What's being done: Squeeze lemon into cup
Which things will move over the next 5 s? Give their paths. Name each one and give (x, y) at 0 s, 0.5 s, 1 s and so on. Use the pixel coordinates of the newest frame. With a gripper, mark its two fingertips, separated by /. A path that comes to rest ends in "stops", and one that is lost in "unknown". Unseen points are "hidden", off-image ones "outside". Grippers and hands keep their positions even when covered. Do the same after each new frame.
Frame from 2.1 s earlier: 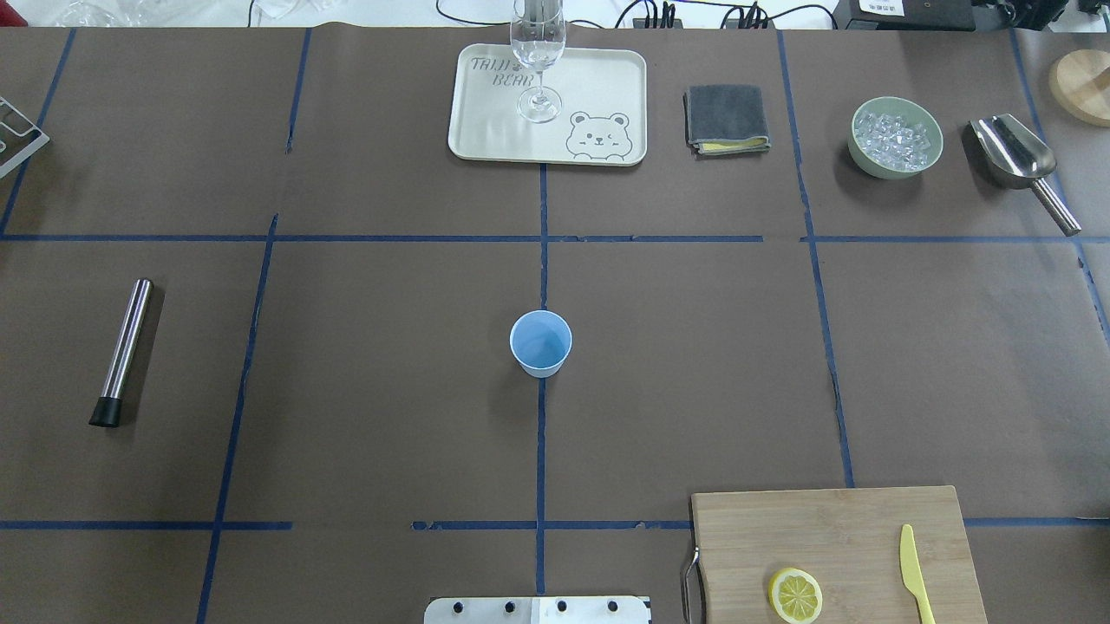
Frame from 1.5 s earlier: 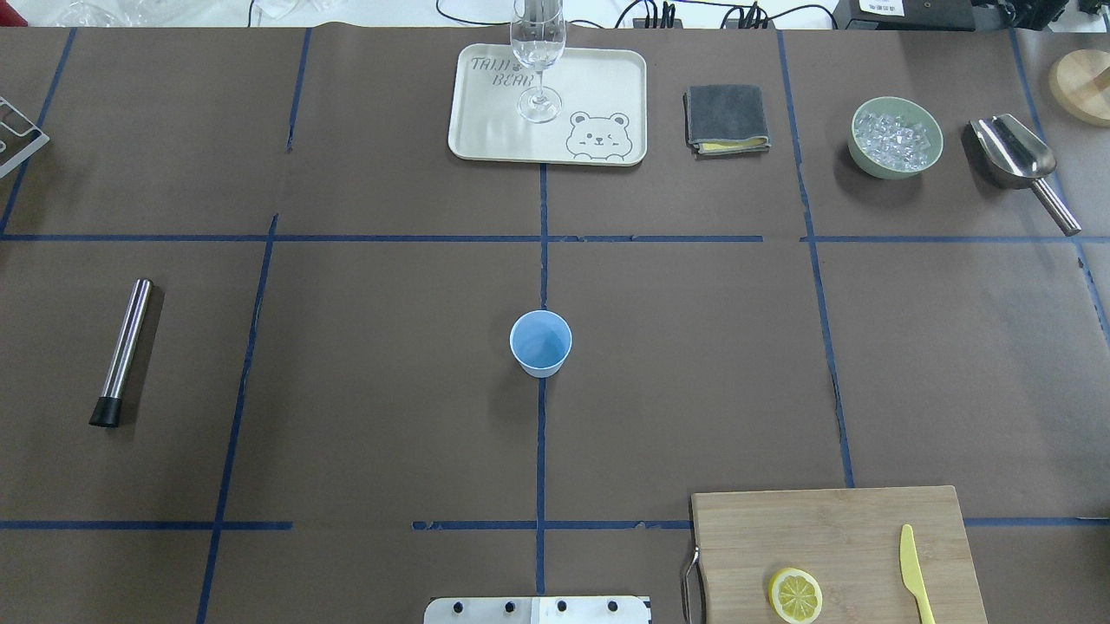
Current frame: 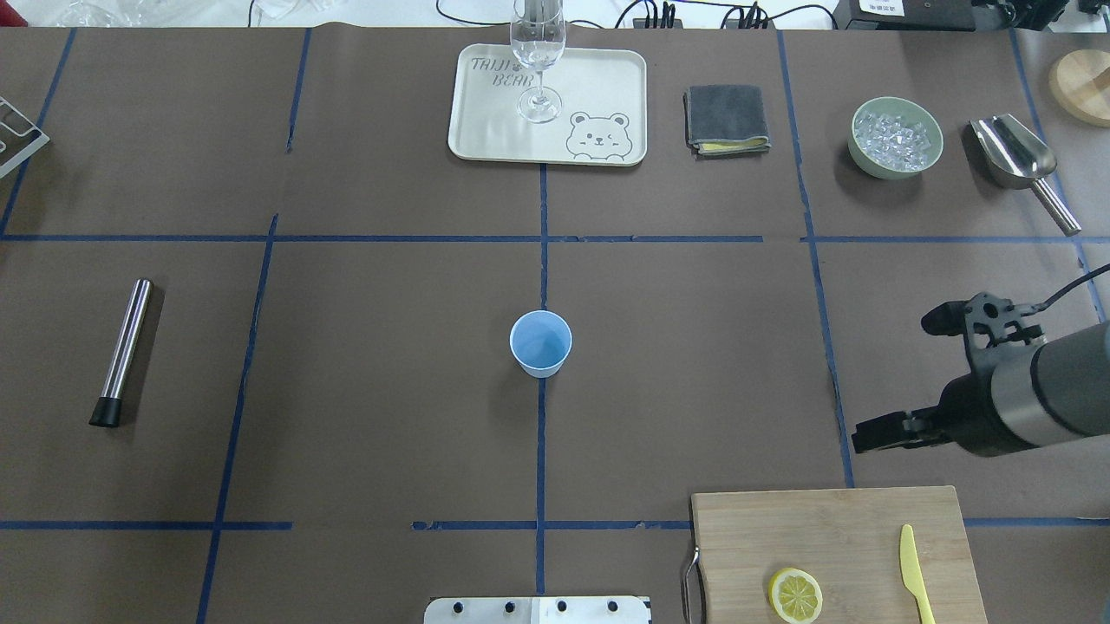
lemon slice: (796, 596) (796, 596) (796, 596) (796, 596) (796, 596) (796, 596) (797, 596) (801, 595) (811, 585) (826, 549) (753, 457)
robot's right gripper: (859, 444)/(927, 437) (789, 540)/(858, 530) (762, 578)/(831, 570) (759, 581)/(827, 573) (762, 594)/(830, 586) (764, 602)/(830, 597) (768, 593)/(825, 589) (774, 589)/(819, 586) (787, 587)/(829, 584) (793, 540)/(836, 542) (724, 443)/(765, 451)

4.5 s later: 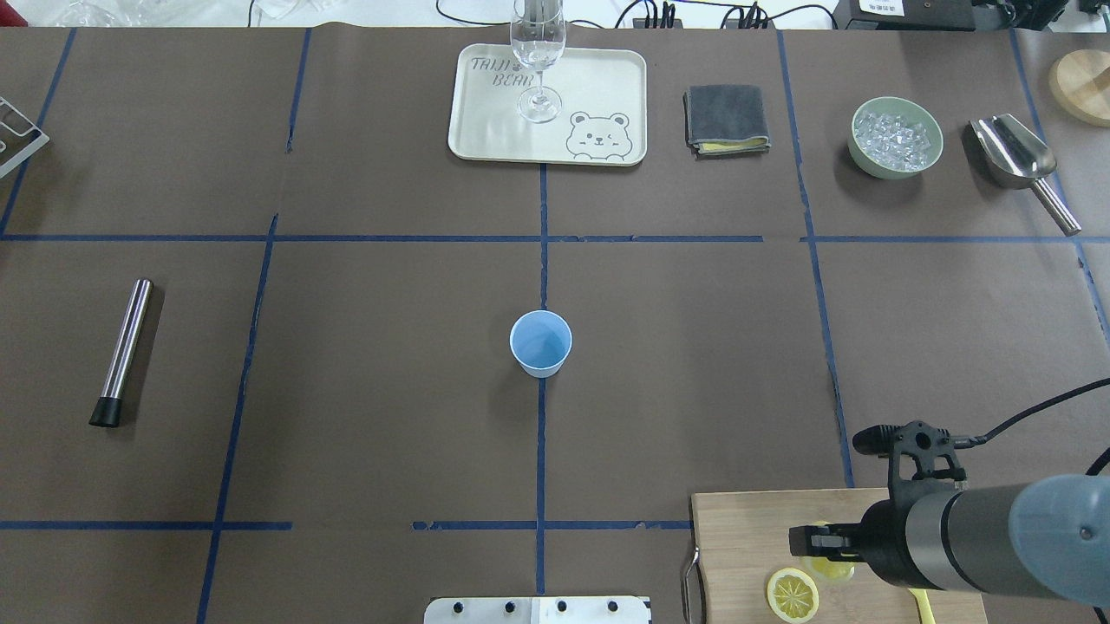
lemon slice: (831, 555) (763, 467) (633, 341) (570, 326) (549, 334) (540, 342) stops
robot's left gripper: outside outside outside outside outside outside outside outside outside/(1, 269) (46, 270)/(106, 277) (94, 284)/(155, 286)
robot's right gripper: (793, 545)/(836, 547) (733, 453)/(774, 461) (610, 331)/(651, 344) (538, 315)/(579, 328) (520, 328)/(561, 340) (517, 330)/(564, 342) (515, 325)/(572, 342) (603, 295)/(669, 316) (791, 281)/(857, 288) (918, 269)/(982, 268) (931, 269)/(995, 267)

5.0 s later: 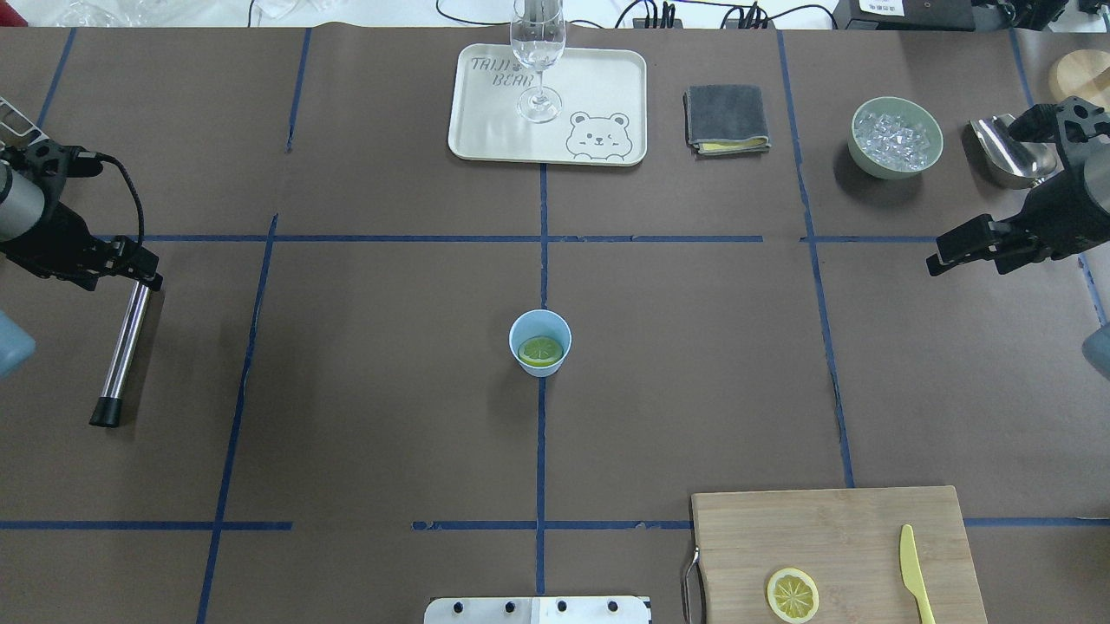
steel muddler with black tip: (123, 354) (123, 354) (123, 354) (123, 354) (123, 354) (123, 354) (123, 354) (128, 351) (171, 321) (262, 269) (385, 238)
robot's left gripper: (96, 285)/(157, 286) (110, 293)/(166, 296) (109, 297)/(159, 304) (110, 299)/(157, 305) (110, 300)/(157, 306) (117, 299)/(158, 304) (127, 302)/(156, 306) (143, 309)/(161, 311) (174, 280)/(192, 285) (313, 188)/(332, 196) (464, 178)/(487, 187)

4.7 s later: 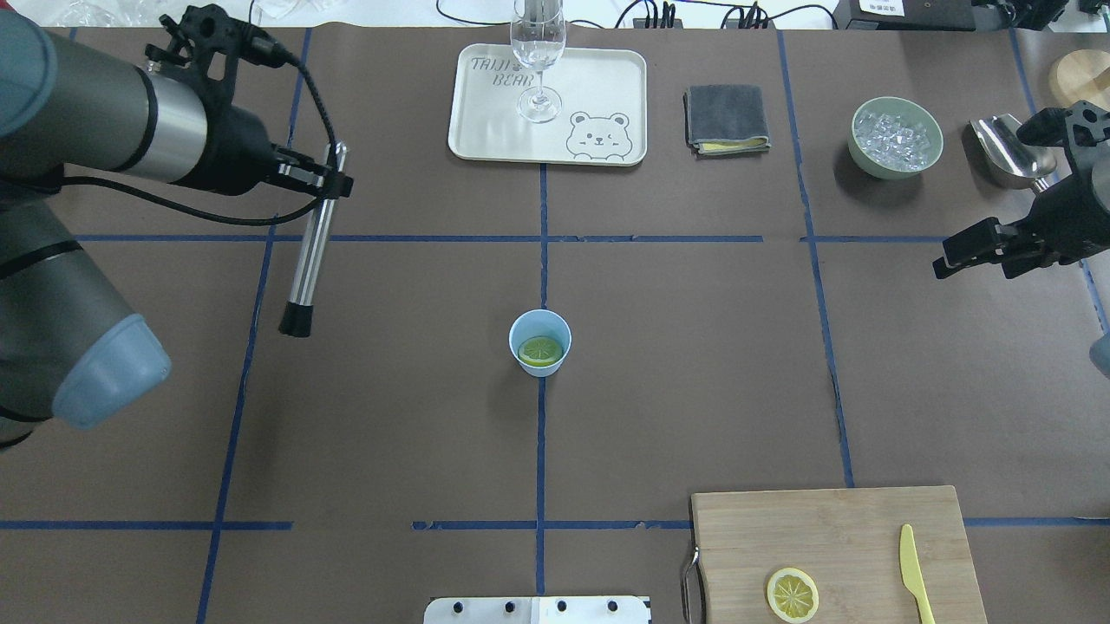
steel muddler with black tip: (316, 241) (449, 236) (519, 252) (534, 270) (543, 282) (553, 294) (553, 302) (557, 303) (561, 233) (492, 202) (374, 207)
robot's left gripper: (397, 171)/(418, 179) (491, 172)/(515, 181) (523, 190)/(548, 200) (532, 227)/(556, 237) (549, 238)/(573, 247) (556, 253)/(578, 262) (556, 262)/(577, 272) (561, 262)/(583, 273) (566, 181)/(591, 195) (486, 124)/(508, 138) (330, 175)/(350, 181)
robot's right gripper: (942, 274)/(1007, 274) (953, 277)/(1018, 278) (963, 276)/(1029, 278) (966, 278)/(1032, 280) (966, 278)/(1033, 281) (966, 279)/(1032, 281) (965, 278)/(1032, 281) (965, 278)/(1031, 280) (965, 277)/(1031, 280) (968, 280)/(1035, 283) (973, 284)/(1040, 287)

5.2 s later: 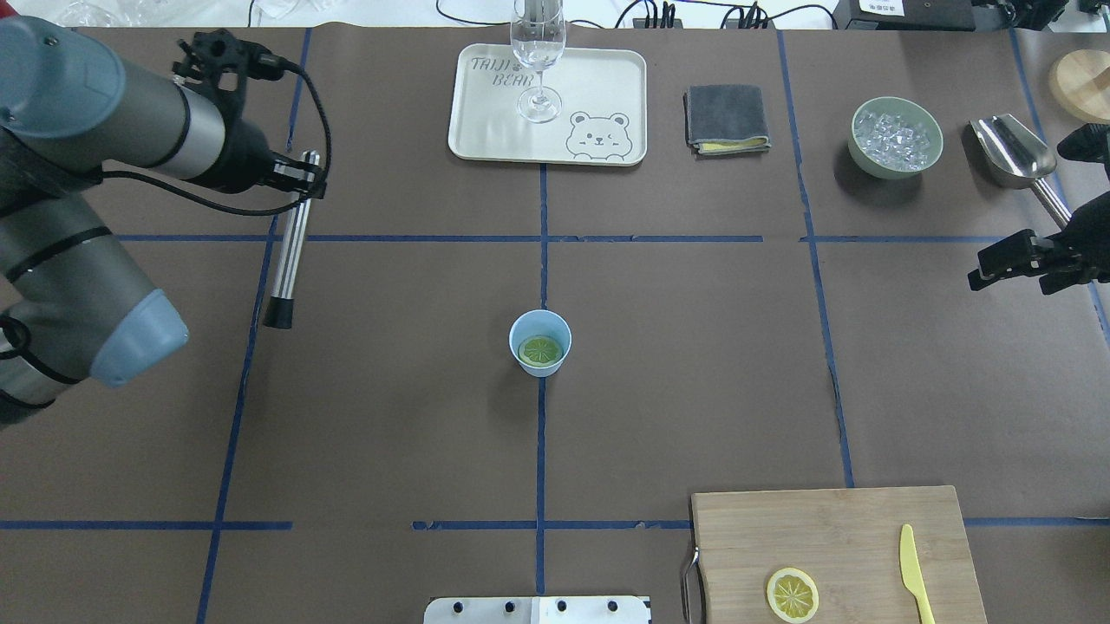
steel muddler with black tip: (295, 241) (165, 284) (108, 310) (110, 316) (124, 326) (127, 330) stops
robot's left gripper: (272, 195)/(292, 199) (149, 252)/(169, 251) (123, 271)/(141, 272) (119, 274)/(139, 275) (135, 288)/(154, 289) (136, 291)/(154, 291) (127, 289)/(163, 290) (114, 272)/(174, 278) (11, 201)/(74, 212) outside outside
robot's right gripper: (974, 285)/(1041, 288) (978, 288)/(1045, 292) (978, 288)/(1045, 292) (978, 288)/(1045, 291) (979, 289)/(1046, 293) (980, 290)/(1047, 294) (980, 290)/(1047, 294) (988, 291)/(1056, 295) (1080, 265)/outside outside outside

